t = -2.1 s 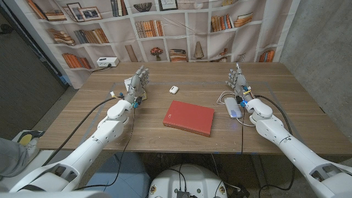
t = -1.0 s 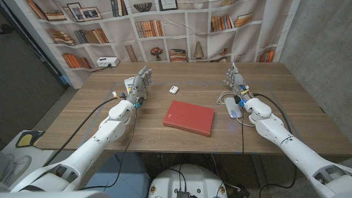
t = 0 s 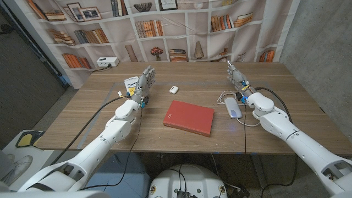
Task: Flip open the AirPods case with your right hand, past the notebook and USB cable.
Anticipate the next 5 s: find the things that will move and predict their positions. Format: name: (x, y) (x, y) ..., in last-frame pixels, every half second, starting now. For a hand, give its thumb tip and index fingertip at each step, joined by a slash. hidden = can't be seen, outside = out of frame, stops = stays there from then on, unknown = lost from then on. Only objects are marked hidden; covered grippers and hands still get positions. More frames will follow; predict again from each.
left hand: (150, 66)/(154, 69) (151, 66)/(155, 70) (151, 67)/(156, 70) (152, 66)/(156, 69) (152, 64)/(157, 66) (151, 64)/(156, 65) (149, 64)/(153, 65) (144, 65)/(148, 66) (142, 66)/(146, 67) (141, 68)/(145, 69) (139, 69)/(144, 70)
right hand: (228, 61)/(228, 67) (223, 63)/(227, 66) (219, 65)/(225, 65) (214, 66)/(223, 64) (209, 68)/(220, 62) (206, 69)/(217, 61) (202, 70)/(214, 60) (197, 70)/(210, 58) (194, 71)/(206, 57) (191, 71)/(204, 57) (189, 72)/(201, 57)

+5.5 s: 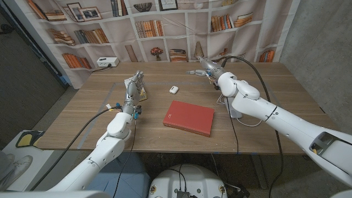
left hand: (138, 71)/(142, 72) (137, 71)/(141, 72) (136, 72)/(141, 73) (135, 73)/(142, 74) (135, 74)/(139, 75) (136, 74)/(138, 75) (136, 75)/(139, 75) (136, 76)/(140, 75) (136, 77)/(140, 77) (137, 79)/(141, 79) (138, 81)/(142, 80)
right hand: (186, 73)/(198, 57) (185, 73)/(195, 57) (181, 74)/(192, 58) (180, 75)/(190, 59) (179, 75)/(188, 60) (178, 76)/(185, 60) (177, 76)/(183, 60) (174, 78)/(179, 61) (172, 79)/(176, 62) (171, 80)/(174, 63) (170, 81)/(172, 65)

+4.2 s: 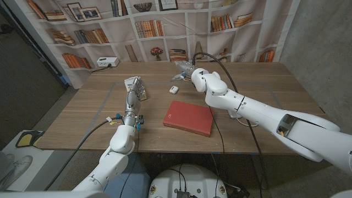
left hand: (136, 78)/(140, 78) (137, 80)/(141, 79) (138, 81)/(142, 80) (140, 82)/(143, 81) (140, 84)/(144, 82) (141, 84)/(144, 82) (142, 84)/(145, 82) stops
right hand: (172, 80)/(175, 62) (170, 81)/(173, 64) (169, 82)/(172, 65) (169, 83)/(171, 67) (168, 85)/(171, 69) (169, 86)/(171, 71) (170, 88)/(171, 72) (170, 89)/(172, 74) stops

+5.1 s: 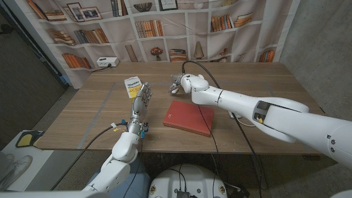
right hand: (169, 91)/(172, 76) (169, 92)/(172, 78) (170, 93)/(172, 79) (170, 93)/(172, 80) (170, 94)/(172, 81) (171, 94)/(173, 82) (171, 94)/(173, 83) stops

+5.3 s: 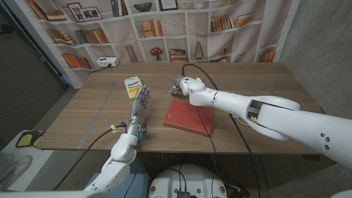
white AirPods case: (174, 90) (174, 89) (174, 84) (174, 79) (174, 74) (173, 69) (173, 65) (173, 61) (175, 57) (178, 54) (180, 53)
left hand: (141, 86)/(146, 85) (142, 86)/(146, 85) (143, 86)/(148, 84) (145, 85)/(150, 83) (147, 83)/(152, 82) (149, 82)/(155, 80) (151, 81)/(158, 80) (153, 80)/(162, 79) (155, 79)/(165, 78) (157, 78)/(168, 77) (160, 77)/(173, 76)
right hand: (171, 94)/(174, 85) (172, 92)/(174, 84) (171, 87)/(174, 80) (171, 82)/(174, 76) (170, 77)/(174, 71) (170, 71)/(174, 67) (170, 66)/(173, 62) (169, 61)/(173, 58) (172, 57)/(175, 55) (175, 54)/(178, 51) (178, 52)/(180, 50)

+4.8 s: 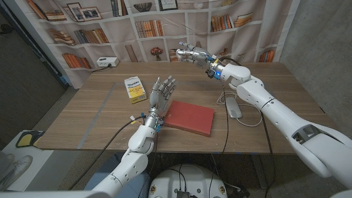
white AirPods case: (180, 53) (181, 53) (184, 53) (184, 54) (185, 56) (185, 58) (184, 61) (184, 64) (183, 66) (181, 67) (180, 68)
left hand: (159, 78)/(171, 76) (162, 76)/(175, 75) (166, 76)/(177, 74) (170, 76)/(181, 74) (172, 76)/(183, 74) (173, 75)/(185, 73) stops
right hand: (177, 52)/(180, 50) (179, 52)/(181, 49) (181, 51)/(184, 48) (183, 52)/(184, 49) (184, 54)/(185, 50) (185, 56)/(185, 52) (185, 58)/(184, 55) (185, 60)/(183, 58) (184, 62)/(181, 60) (183, 64)/(180, 62) (183, 65)/(179, 63)

